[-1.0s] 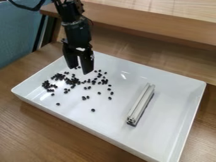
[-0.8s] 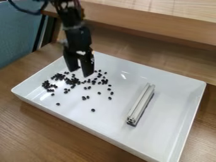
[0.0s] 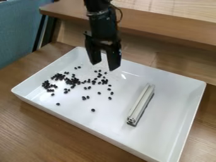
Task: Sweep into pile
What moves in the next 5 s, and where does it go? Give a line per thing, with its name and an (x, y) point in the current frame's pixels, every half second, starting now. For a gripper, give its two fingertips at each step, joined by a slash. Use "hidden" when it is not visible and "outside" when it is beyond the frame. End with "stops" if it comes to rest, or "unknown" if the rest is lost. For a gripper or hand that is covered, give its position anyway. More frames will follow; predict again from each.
silver aluminum extrusion bar: (141, 105) (141, 105) (141, 105) (141, 105) (141, 105) (141, 105) (141, 105) (137, 103) (119, 97) (101, 91) (84, 86)
small black beans: (76, 83) (76, 83) (76, 83) (76, 83) (76, 83) (76, 83) (76, 83) (76, 83) (74, 82) (73, 82) (67, 80)
black robot gripper: (96, 63)/(113, 69) (93, 59)/(113, 65) (100, 70)/(121, 76) (109, 80)/(131, 87) (119, 90)/(141, 97) (127, 97)/(148, 105) (135, 102)/(146, 108) (131, 101)/(142, 107) (114, 95)/(124, 100) (97, 88)/(107, 93) (79, 82)/(88, 87)

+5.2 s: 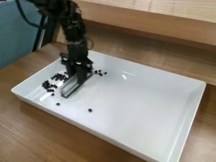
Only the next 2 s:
silver aluminum extrusion bar: (77, 83) (64, 80) (63, 79) stops
small black beans: (65, 79) (59, 78) stops
black robot gripper: (72, 79)/(81, 84) (60, 76)/(70, 81) (60, 72)/(73, 76) (64, 64)/(80, 67) (68, 57)/(85, 60)

